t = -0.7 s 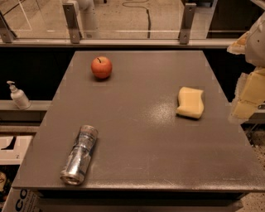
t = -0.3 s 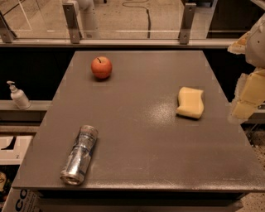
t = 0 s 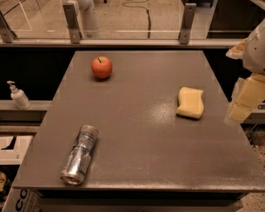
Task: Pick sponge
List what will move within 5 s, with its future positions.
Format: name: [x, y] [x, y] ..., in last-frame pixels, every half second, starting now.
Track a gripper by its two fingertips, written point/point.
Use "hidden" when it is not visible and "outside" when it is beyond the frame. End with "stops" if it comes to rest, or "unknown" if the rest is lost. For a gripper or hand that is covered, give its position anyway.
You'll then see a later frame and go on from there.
yellow sponge: [190, 103] [190, 103] [190, 103] [190, 103] [190, 103] [190, 103] [189, 103] [186, 104] [185, 104] [184, 103] [185, 100]
robot gripper: [230, 123]/[226, 55] [221, 125]/[223, 63] [214, 125]/[218, 69] [207, 124]/[214, 74] [201, 124]/[210, 77] [196, 125]/[205, 79] [191, 123]/[199, 84] [187, 121]/[194, 90] [185, 118]/[190, 93] [185, 116]/[189, 93] [186, 114]/[190, 90]

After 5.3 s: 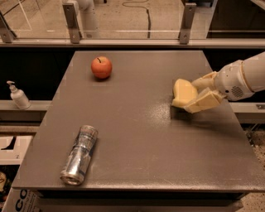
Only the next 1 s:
yellow sponge: [185, 95] [185, 85] [185, 74]
robot gripper: [186, 109]/[190, 85] [186, 99]/[191, 76] [187, 89]/[191, 66]

